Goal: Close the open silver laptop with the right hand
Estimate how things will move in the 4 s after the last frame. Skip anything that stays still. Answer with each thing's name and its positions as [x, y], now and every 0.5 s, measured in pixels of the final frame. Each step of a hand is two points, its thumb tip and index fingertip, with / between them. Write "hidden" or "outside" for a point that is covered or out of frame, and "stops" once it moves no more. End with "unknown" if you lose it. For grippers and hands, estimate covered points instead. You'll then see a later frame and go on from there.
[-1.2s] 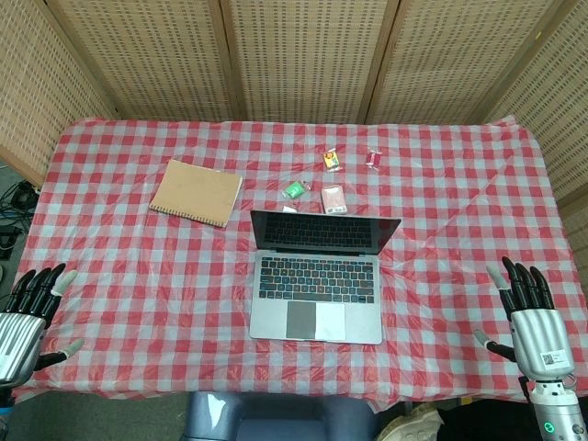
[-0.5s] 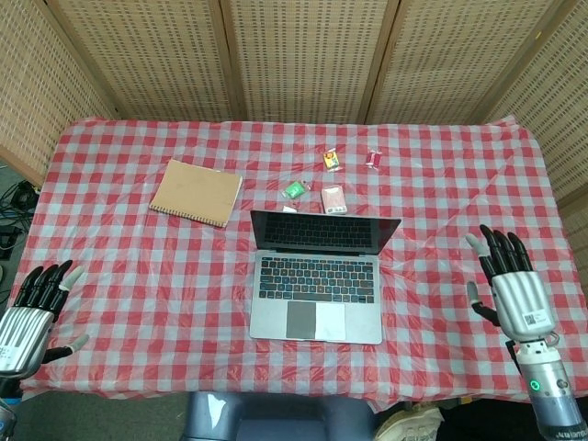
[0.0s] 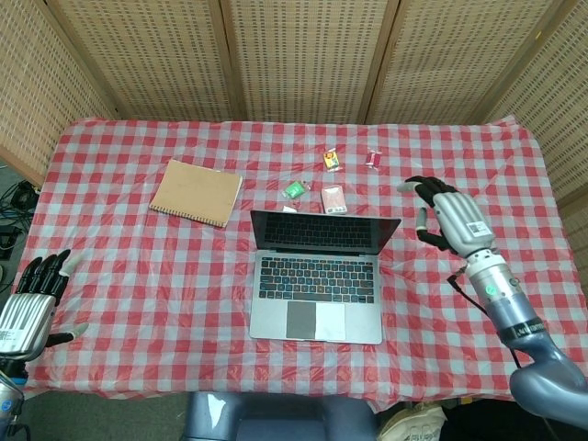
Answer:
silver laptop: [319, 277] [319, 277] [319, 277] [317, 289] [315, 297] stops
right robot hand: [423, 209]/[399, 188] [374, 206]/[354, 203] [359, 218]/[344, 214] [356, 233]/[340, 236] [347, 269]/[332, 278] [342, 302]/[331, 310] [344, 316]/[333, 318] [349, 318]/[336, 311] [424, 285]/[405, 222]

